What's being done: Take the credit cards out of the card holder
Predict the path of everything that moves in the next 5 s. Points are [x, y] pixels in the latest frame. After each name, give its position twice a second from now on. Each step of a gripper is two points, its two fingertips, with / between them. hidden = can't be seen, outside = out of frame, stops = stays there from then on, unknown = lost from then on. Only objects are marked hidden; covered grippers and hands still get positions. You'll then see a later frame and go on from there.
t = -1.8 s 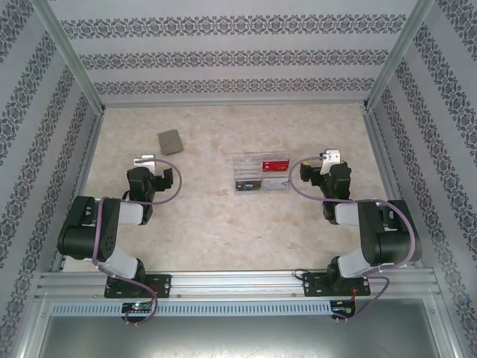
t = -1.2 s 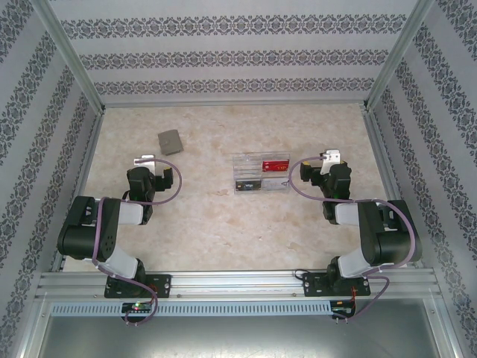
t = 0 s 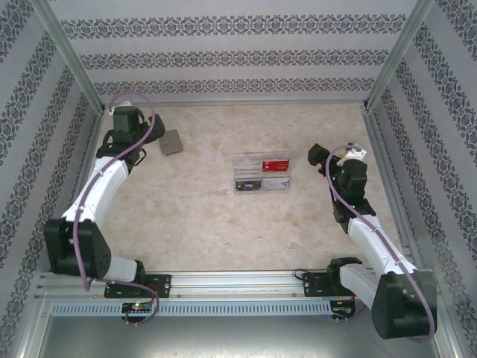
grey card holder: [171, 142] [171, 142] [171, 142] [171, 142] [170, 144] [187, 158] [207, 196] [218, 223] [217, 225] [217, 223] [215, 222]
robot's left gripper: [125, 131]/[149, 116] [150, 145]/[163, 141] [155, 138]/[166, 136] [159, 138]/[170, 137] [162, 138]/[163, 138] [175, 148]/[175, 148] [211, 186]/[212, 186] [210, 214]/[211, 214] [212, 216]/[212, 216] [212, 216]/[212, 216] [199, 213]/[199, 213]
robot's right gripper: [317, 143]/[338, 153] [264, 161]/[285, 163] [262, 162]/[285, 164] [261, 163]/[284, 165] [261, 164]/[284, 166] [254, 168]/[278, 167] [248, 169]/[269, 167] [238, 214]/[248, 212] [221, 222]/[231, 223] [216, 221]/[217, 221] [217, 218]/[219, 218]

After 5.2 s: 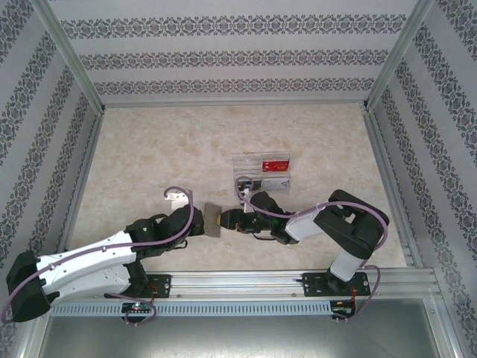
grey card holder: [212, 222] [209, 225] [192, 222] [186, 223] [186, 223] [189, 225] [204, 225] stops
robot's left gripper: [199, 208]/[199, 208] [205, 203]/[205, 203] [173, 207]/[173, 207] [170, 211]/[170, 211] [169, 213]/[169, 213] [170, 213]/[171, 213] [180, 216]/[181, 216] [181, 217]/[181, 217] [182, 219]/[182, 219] stops
robot's right gripper: [216, 219]/[224, 221] [215, 220]/[224, 222] [215, 223]/[224, 224] [206, 223]/[213, 223] [199, 222]/[203, 222] [205, 223]/[205, 223] [219, 212]/[220, 212] [224, 225]/[230, 224] [220, 223]/[221, 223] stops

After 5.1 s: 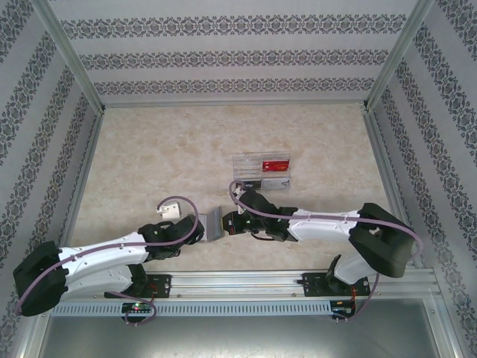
robot's left gripper: [184, 220]/[185, 220] [189, 220]/[189, 220] [182, 218]/[189, 215] [183, 215]/[194, 212] [194, 217]/[202, 215] [190, 224]/[199, 221] [193, 225]/[201, 222] [192, 224]/[201, 221] [202, 224]/[212, 220] [209, 221]/[218, 217] [190, 222]/[201, 217]

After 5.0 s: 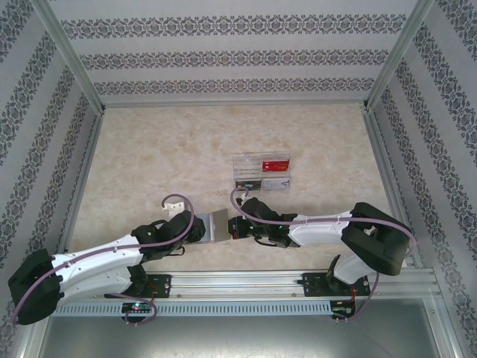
robot's left gripper: [190, 222]/[201, 217] [191, 225]/[201, 221] [197, 224]/[207, 220] [206, 222]/[216, 218] [214, 222]/[223, 219] [205, 215]/[215, 211] [186, 226]/[197, 221] [191, 225]/[201, 221] [192, 226]/[202, 222] [197, 225]/[208, 221] [196, 224]/[217, 215]

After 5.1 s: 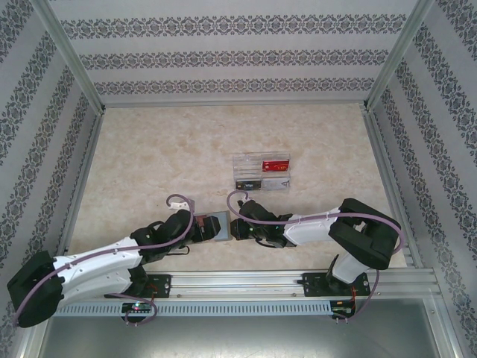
red credit card: [199, 227] [199, 227] [198, 227] [202, 227] [204, 226] stops
robot's left gripper: [196, 223]/[217, 215] [188, 221]/[204, 215] [187, 219]/[192, 217] [193, 220]/[195, 219] [194, 220]/[197, 219] stops
robot's right gripper: [229, 226]/[232, 226] [226, 223]/[230, 223] [215, 222]/[219, 221] [214, 223]/[218, 222] [210, 227]/[214, 227] [209, 226]/[212, 226] [209, 226]/[212, 226] [211, 226]/[212, 226] [216, 226]/[216, 226] [212, 222]/[216, 223] [211, 221]/[215, 222]

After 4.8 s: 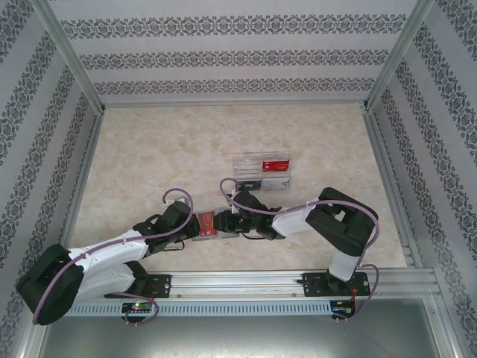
red credit card: [207, 224] [206, 224] [210, 224] [209, 224] [208, 223] [210, 223] [211, 223] [211, 223] [211, 223] [214, 221] [217, 220]
robot's right gripper: [211, 222]/[215, 222] [212, 222]/[213, 222] [218, 222]/[218, 222] [215, 221]/[218, 221] [213, 221]/[216, 221] [215, 222]/[216, 222] [219, 222]/[220, 222] [217, 221]/[219, 221] [216, 221]/[217, 221] [219, 218]/[220, 219] [223, 217]/[223, 218]

